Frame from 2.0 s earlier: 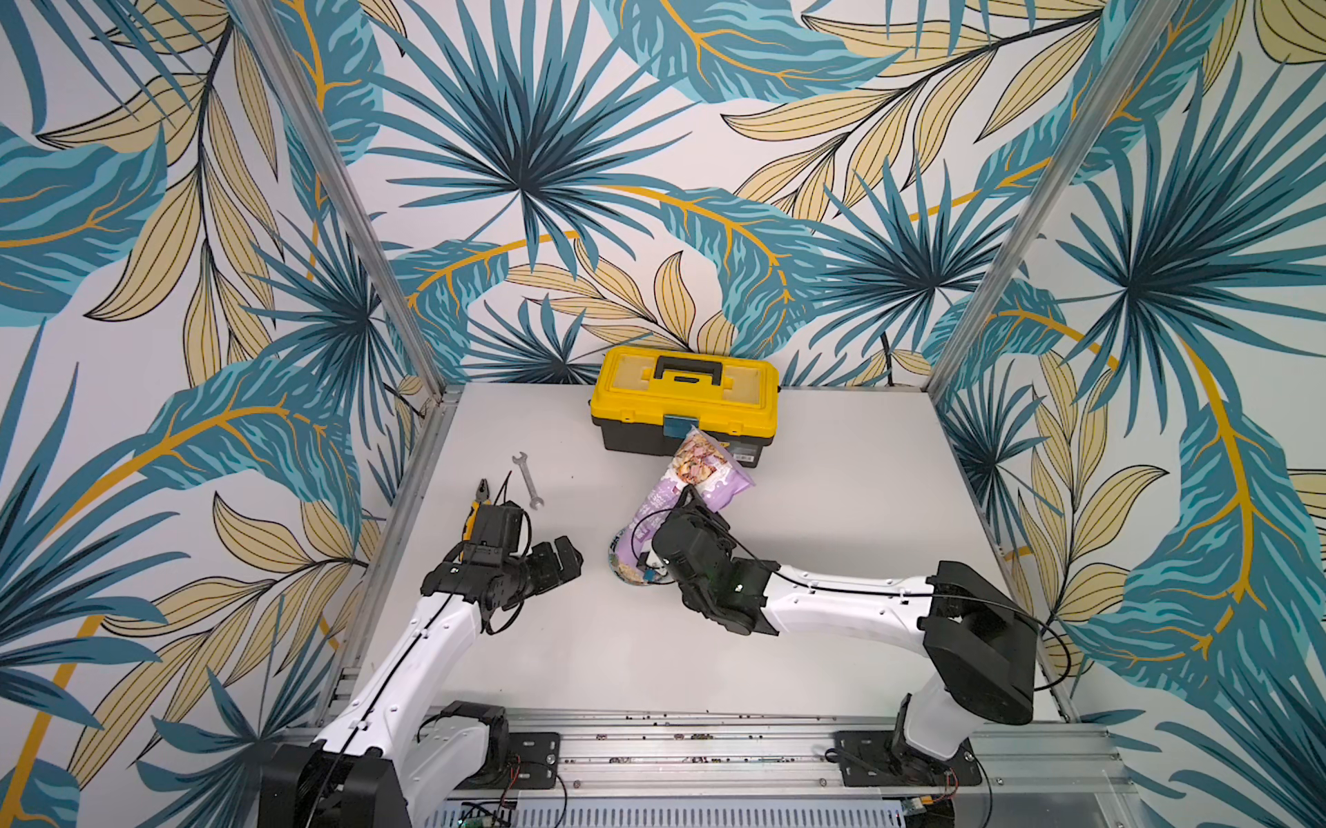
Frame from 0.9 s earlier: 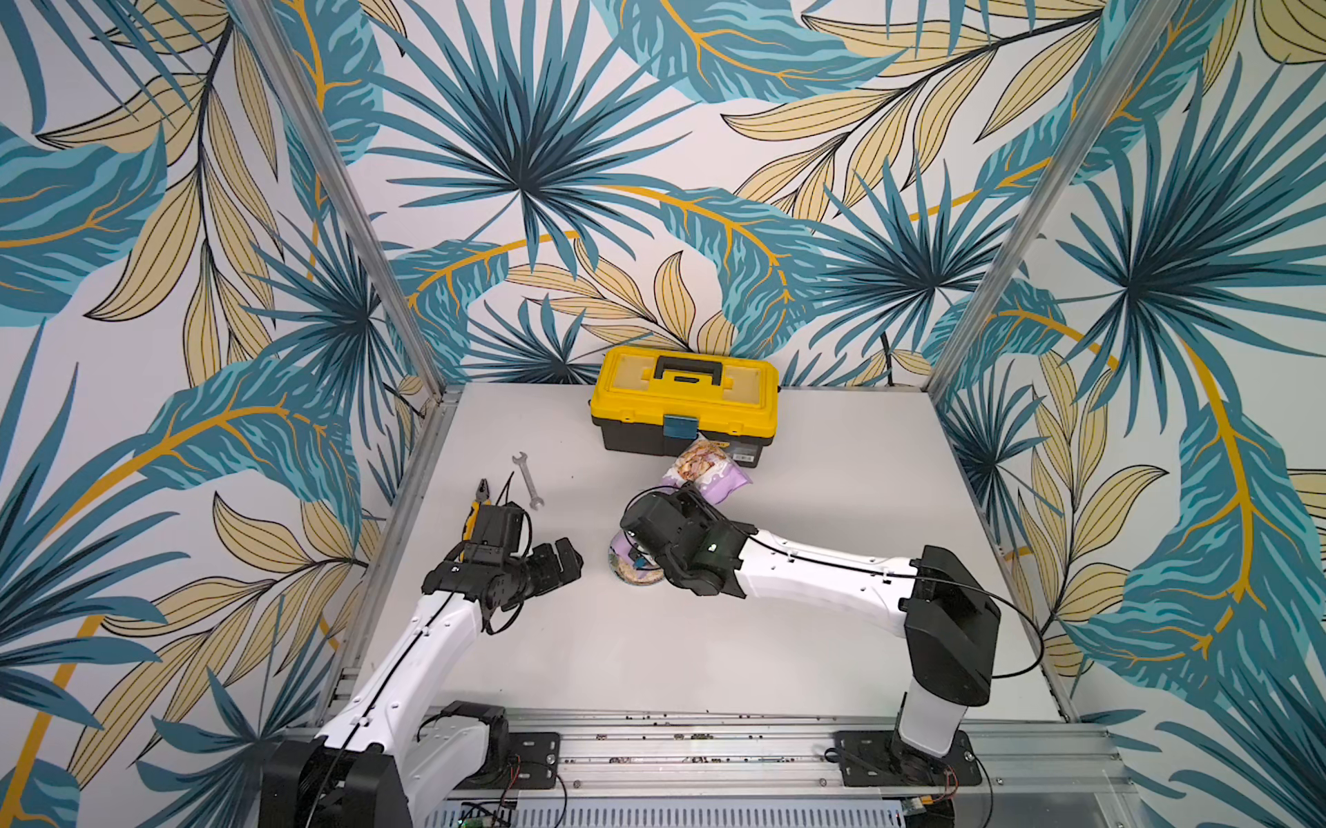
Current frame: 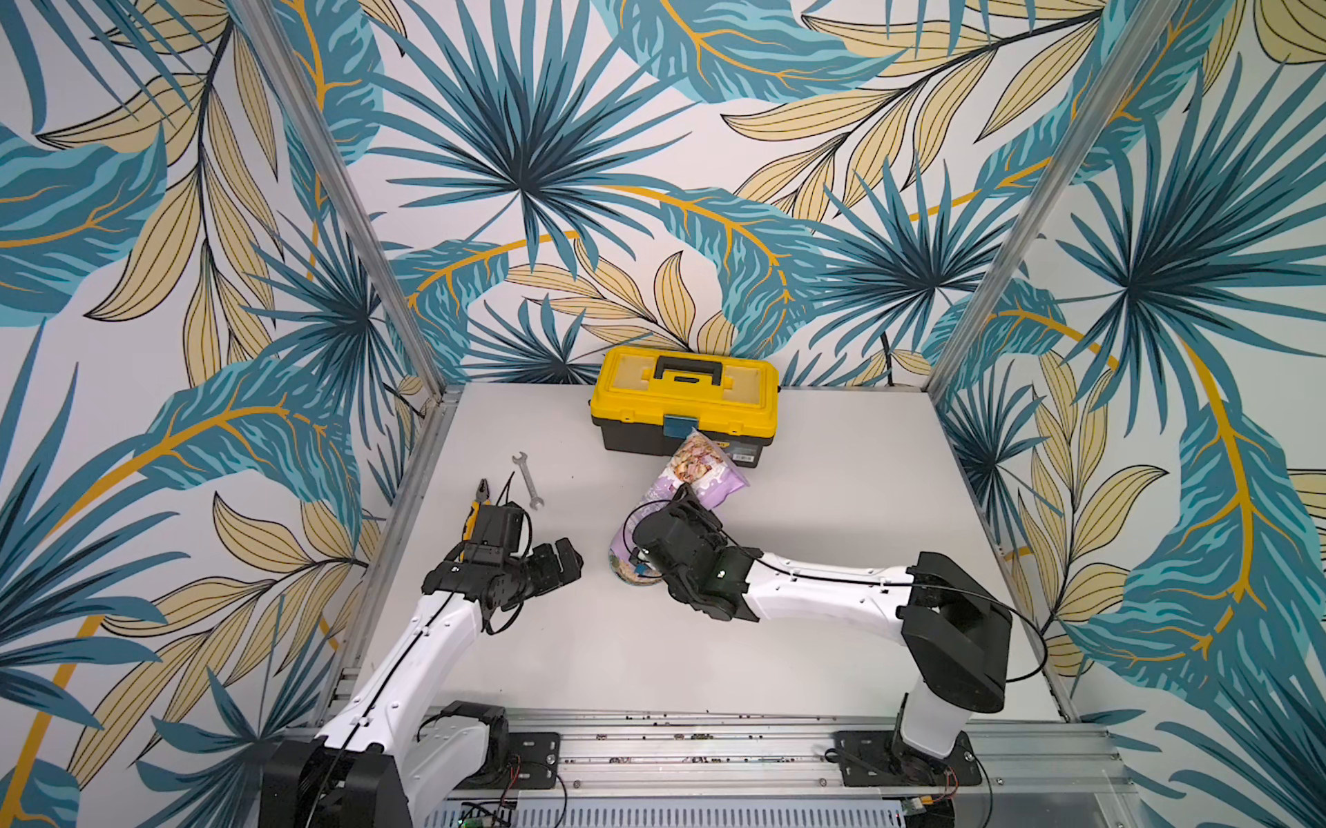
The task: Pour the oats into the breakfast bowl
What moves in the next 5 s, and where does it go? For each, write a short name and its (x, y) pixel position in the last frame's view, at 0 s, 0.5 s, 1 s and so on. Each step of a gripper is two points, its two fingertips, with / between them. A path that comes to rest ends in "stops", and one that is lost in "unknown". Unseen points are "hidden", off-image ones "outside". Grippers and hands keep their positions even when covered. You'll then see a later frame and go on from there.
purple oats bag: (680, 499) (682, 499) (685, 499) (689, 500) (695, 501) (700, 503) (719, 530) (726, 543) stops
robot's left gripper: (534, 583)/(580, 561) (534, 583)/(580, 561) (534, 584)/(581, 562) (532, 585)/(579, 563) (527, 575)/(575, 553) (520, 550)/(568, 528) (521, 526)/(569, 507) (524, 526)/(571, 510) (524, 522)/(573, 510) (524, 502)/(573, 493) (550, 469)/(597, 473)
robot's right gripper: (698, 497)/(685, 485) (701, 497)/(688, 487) (705, 491)/(692, 479) (714, 507)/(704, 493) (730, 513)/(726, 495) (734, 521)/(740, 502) (739, 540)/(749, 526) (732, 566)/(741, 553) (731, 561)/(746, 535) (727, 543)/(749, 501) (734, 533)/(744, 512)

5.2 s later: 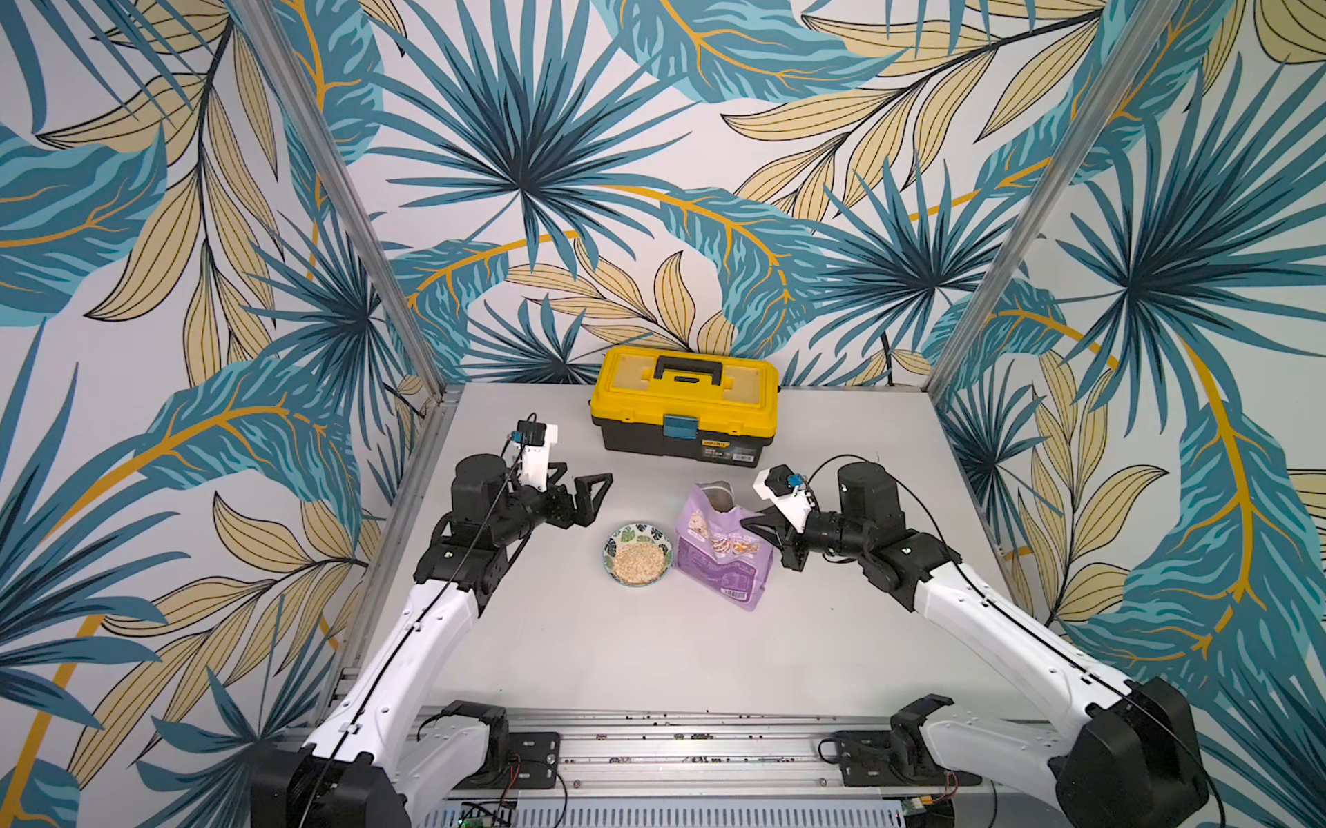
robot's left gripper: (568, 467)/(612, 478) (660, 487)/(676, 526) (710, 501)/(714, 526) (717, 520)/(717, 521) (710, 531)/(710, 532) (705, 529)/(706, 530) (707, 532)/(707, 533) (707, 532)/(707, 533) (707, 532)/(707, 533) (707, 532)/(707, 533) (722, 522)/(726, 546)
robot's right gripper: (742, 522)/(743, 521) (752, 535)/(752, 533) (752, 541)/(753, 539) (762, 532)/(762, 530) (771, 527)/(772, 525) (779, 528)/(792, 485) (746, 540)/(748, 498) (752, 534)/(753, 530) (766, 527)/(767, 525) stops

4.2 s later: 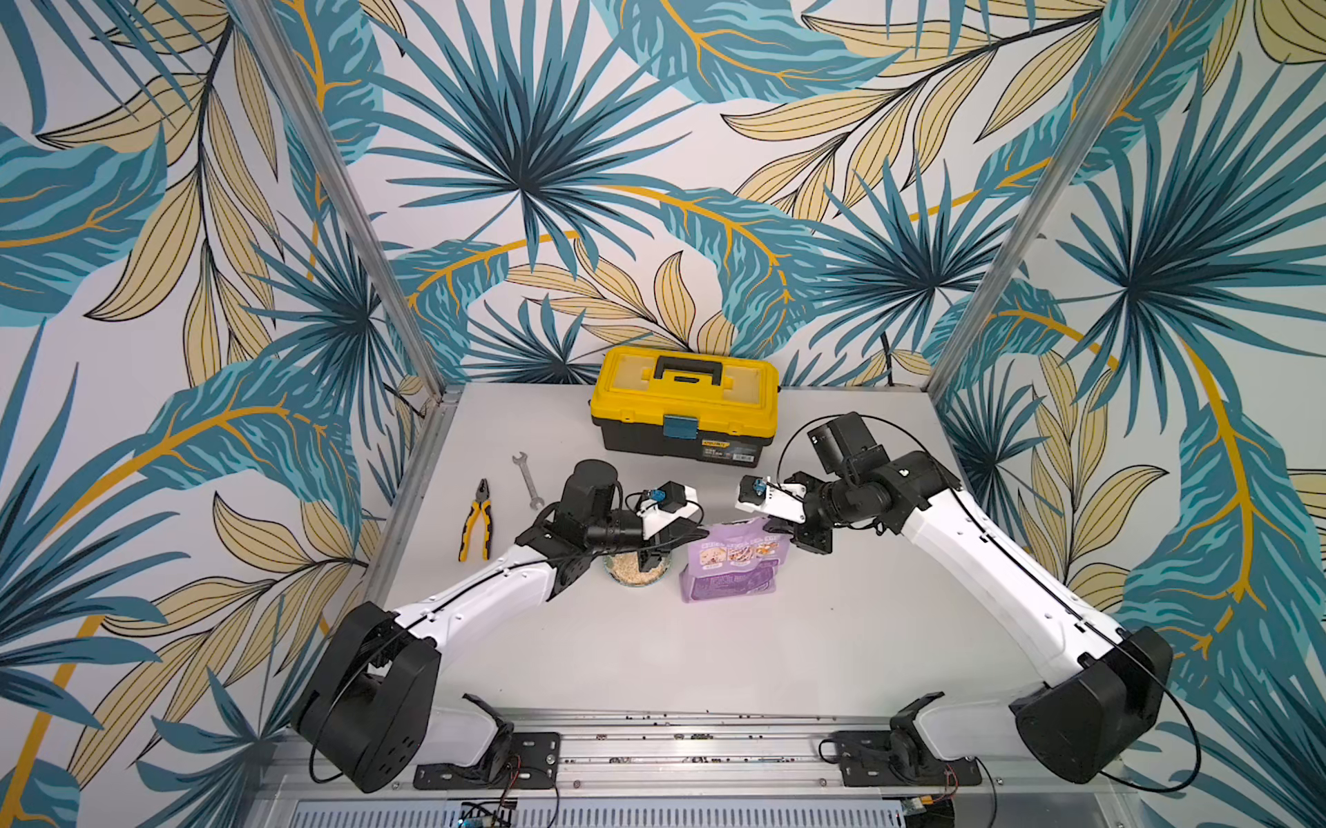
robot's right gripper: (768, 528)/(768, 526) (777, 527)/(777, 525) (777, 529)/(778, 527) (759, 531)/(761, 511) (742, 527)/(742, 525) (753, 527)/(753, 519) (774, 522)/(775, 521) (785, 525)/(786, 523) (786, 524)/(786, 522) (787, 525)/(788, 522) (761, 528)/(763, 505)

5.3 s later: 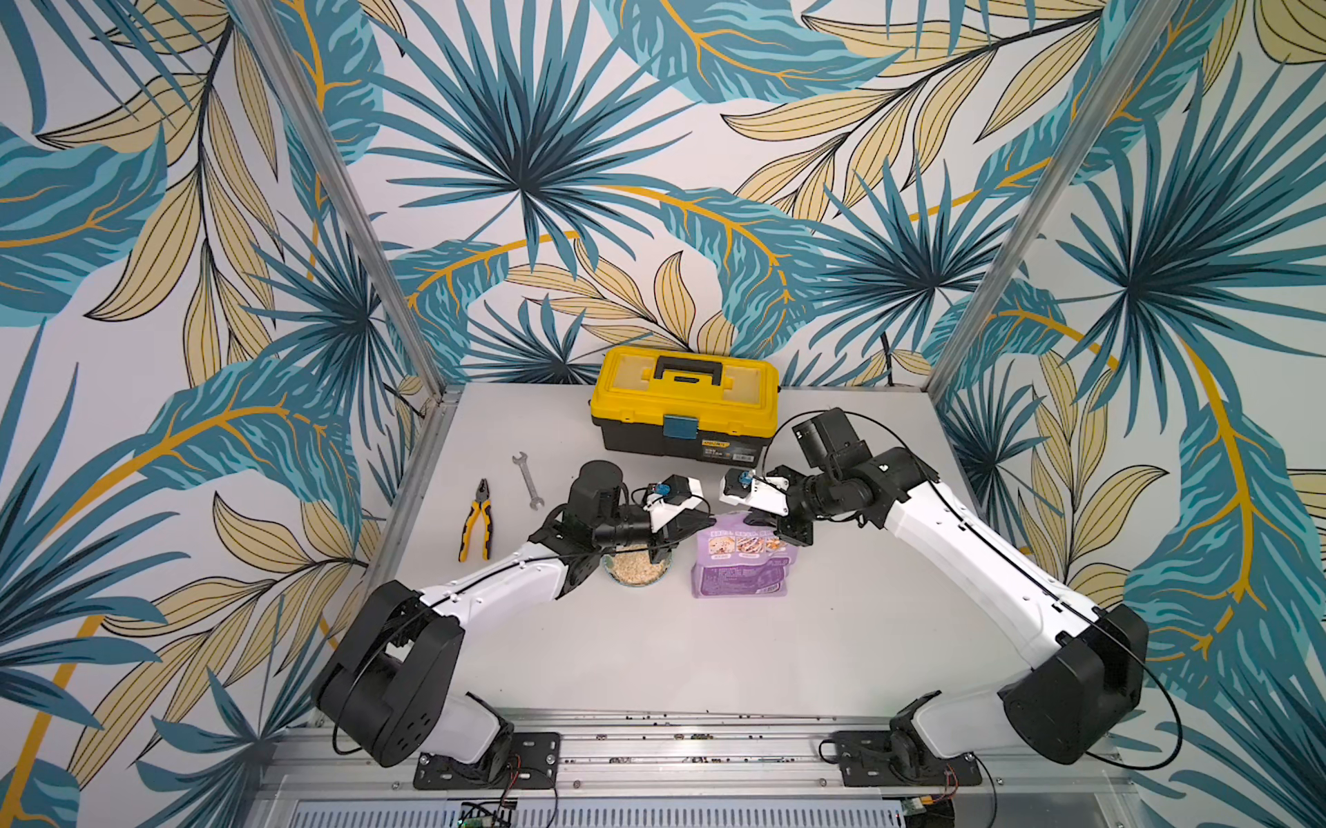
robot's left gripper: (715, 521)/(715, 522) (717, 522)/(717, 523) (718, 523)/(718, 524) (716, 517)/(719, 529) (733, 522)/(734, 526) (729, 506)/(735, 528) (656, 472)/(691, 522) (534, 472)/(595, 480) (481, 507)/(546, 498) (461, 519)/(527, 506) (452, 529)/(515, 516)
robot's right gripper: (747, 521)/(747, 519) (763, 525)/(764, 513) (784, 521)/(785, 515) (795, 517)/(796, 515) (795, 519)/(796, 516) (788, 512)/(801, 476) (854, 433)/(910, 401) (877, 469)/(936, 471) (866, 512)/(919, 520) (866, 501)/(921, 504) (868, 486)/(922, 490)

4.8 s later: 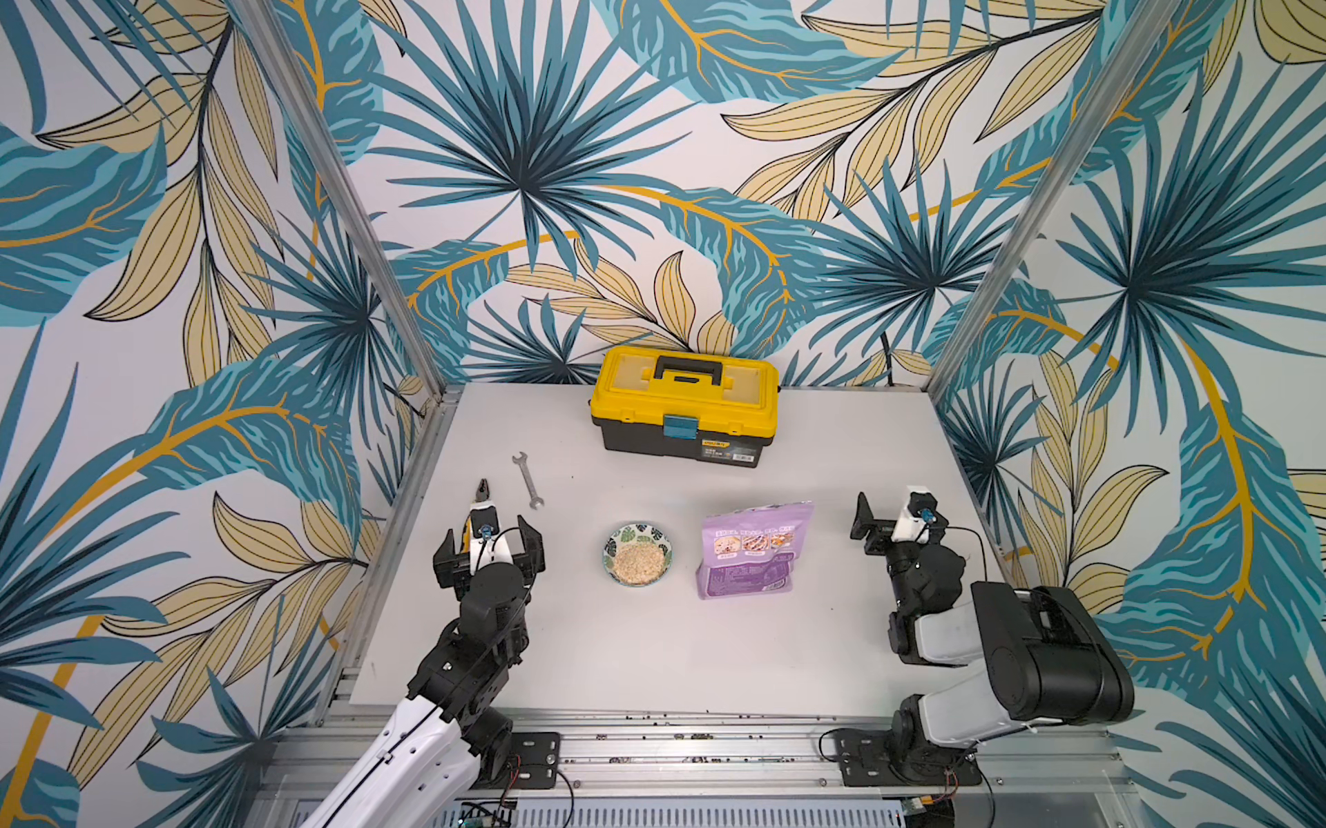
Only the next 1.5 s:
robot's left gripper: (453, 533)/(518, 520) (478, 521)/(536, 517) (496, 507)/(550, 509) (501, 483)/(554, 486)

